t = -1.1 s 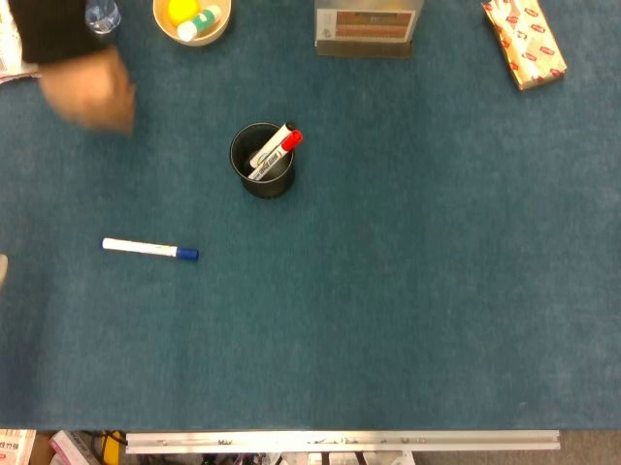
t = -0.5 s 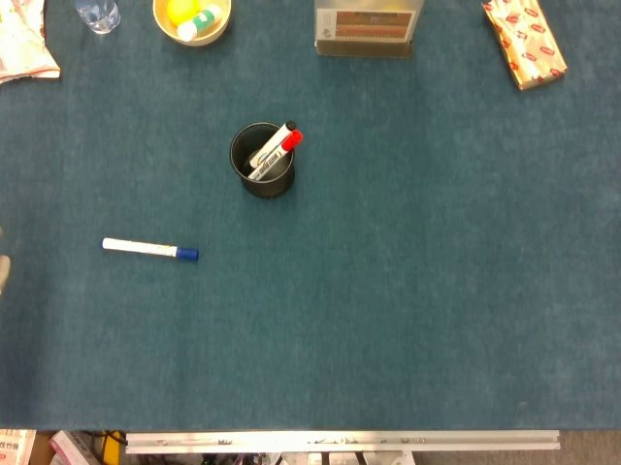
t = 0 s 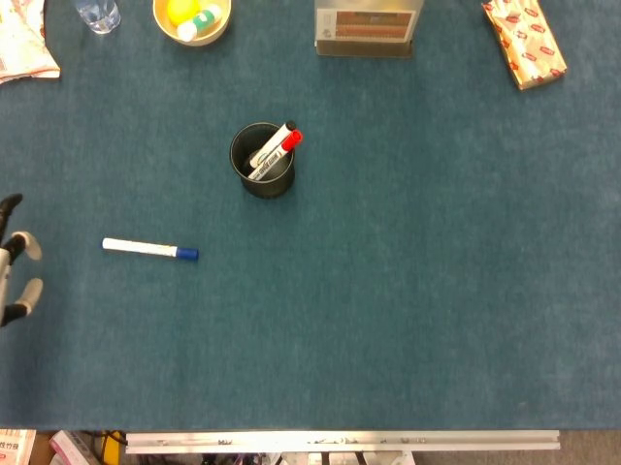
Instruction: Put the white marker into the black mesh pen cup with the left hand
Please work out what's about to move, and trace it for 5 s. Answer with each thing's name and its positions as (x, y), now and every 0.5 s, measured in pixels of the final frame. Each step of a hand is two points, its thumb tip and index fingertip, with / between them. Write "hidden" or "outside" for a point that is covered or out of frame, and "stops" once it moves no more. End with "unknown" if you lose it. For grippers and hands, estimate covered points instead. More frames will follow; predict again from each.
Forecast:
white marker with blue cap: (150, 249) (150, 249) (150, 249) (150, 249) (150, 249) (150, 249) (150, 250) (148, 251) (152, 248) (169, 227) (203, 193)
left robot hand: (38, 281)/(38, 257) (89, 281)/(97, 245) (125, 270)/(137, 236) (137, 267)/(149, 237) (144, 264)/(155, 238) (151, 259)/(159, 239) (154, 259)/(160, 242) (152, 259)/(157, 245) (158, 255)/(161, 242) (176, 235)/(178, 222) (214, 202)/(213, 188)

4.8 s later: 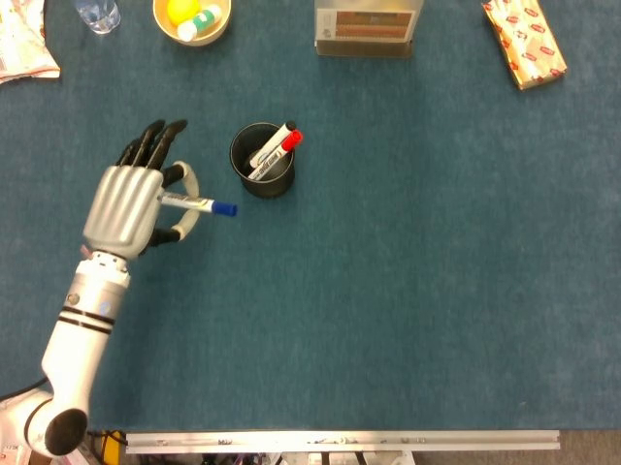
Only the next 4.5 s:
white marker with blue cap: (184, 201) (230, 181) (262, 178) (283, 168) (286, 144) (276, 140) (277, 151) (269, 171) stops
left robot hand: (195, 210)/(194, 197) (242, 191)/(241, 175) (275, 188)/(274, 173) (295, 176)/(292, 162) (291, 152)/(286, 137) (281, 148)/(276, 132) (284, 153)/(280, 129) (270, 161)/(267, 109) (199, 195)/(209, 162) (108, 236)/(120, 204)

